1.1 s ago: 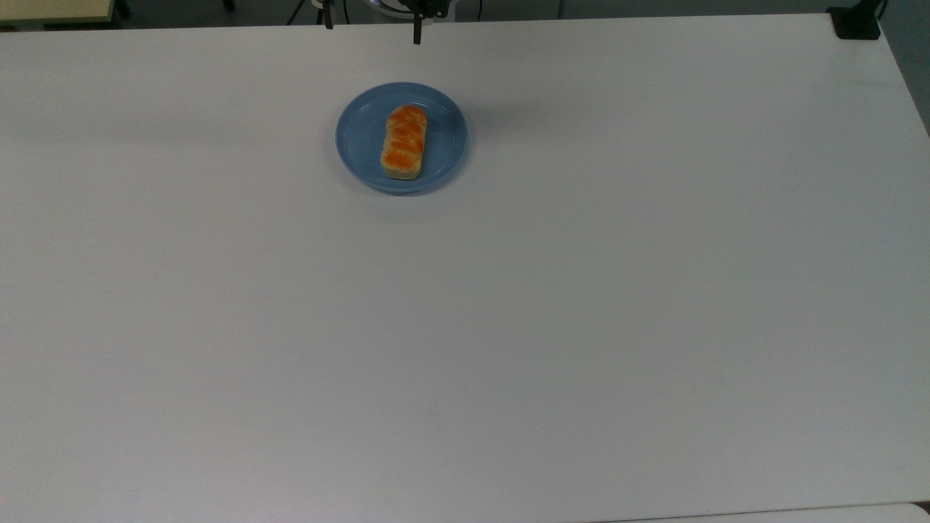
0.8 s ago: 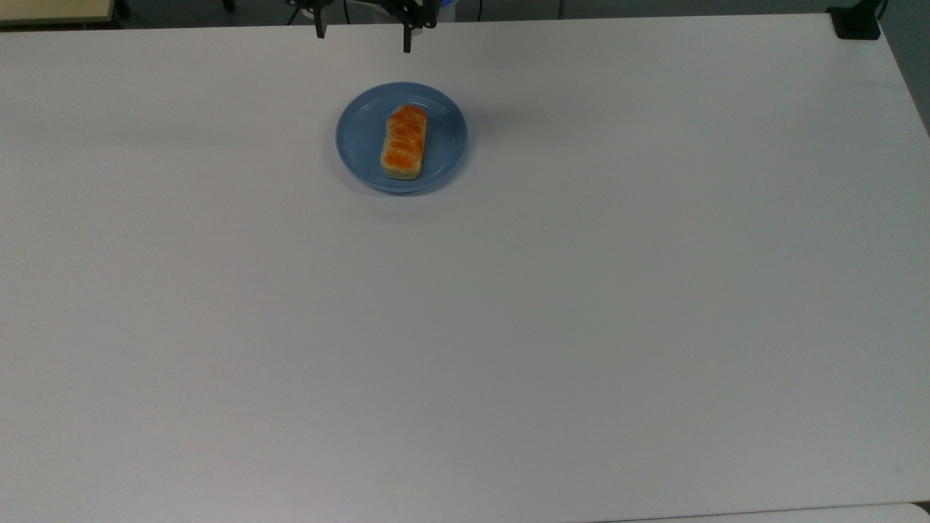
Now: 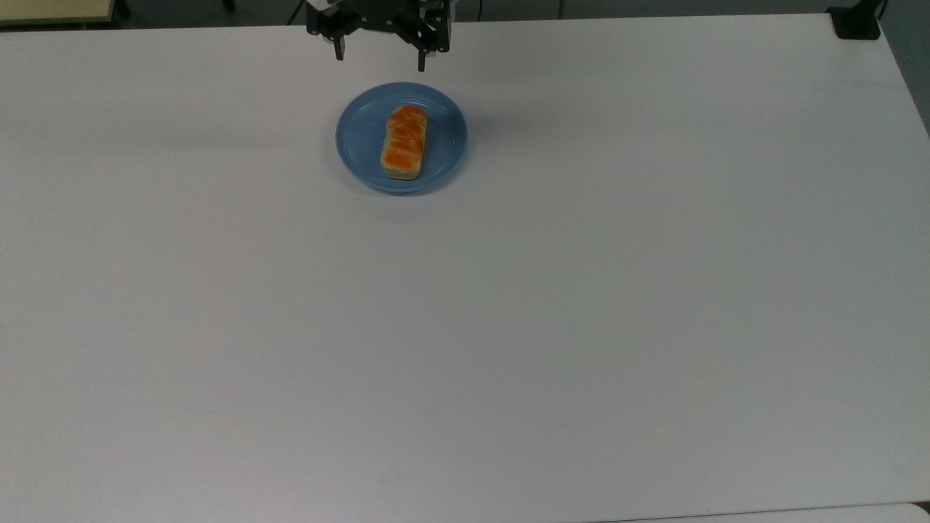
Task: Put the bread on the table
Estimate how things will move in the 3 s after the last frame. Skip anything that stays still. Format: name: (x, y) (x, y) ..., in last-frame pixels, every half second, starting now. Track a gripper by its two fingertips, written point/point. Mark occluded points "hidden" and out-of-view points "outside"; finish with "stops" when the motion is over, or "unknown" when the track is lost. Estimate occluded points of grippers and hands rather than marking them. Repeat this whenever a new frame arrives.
golden bread roll: (404, 141) (404, 141) (404, 141) (399, 143) (392, 140) (386, 205) (392, 282)
gripper: (346, 60)/(419, 69) (360, 110)/(423, 115) (373, 134)/(429, 137) (396, 149)/(418, 150) (388, 140)/(405, 141) (379, 205)/(399, 206) (384, 280)/(412, 281)

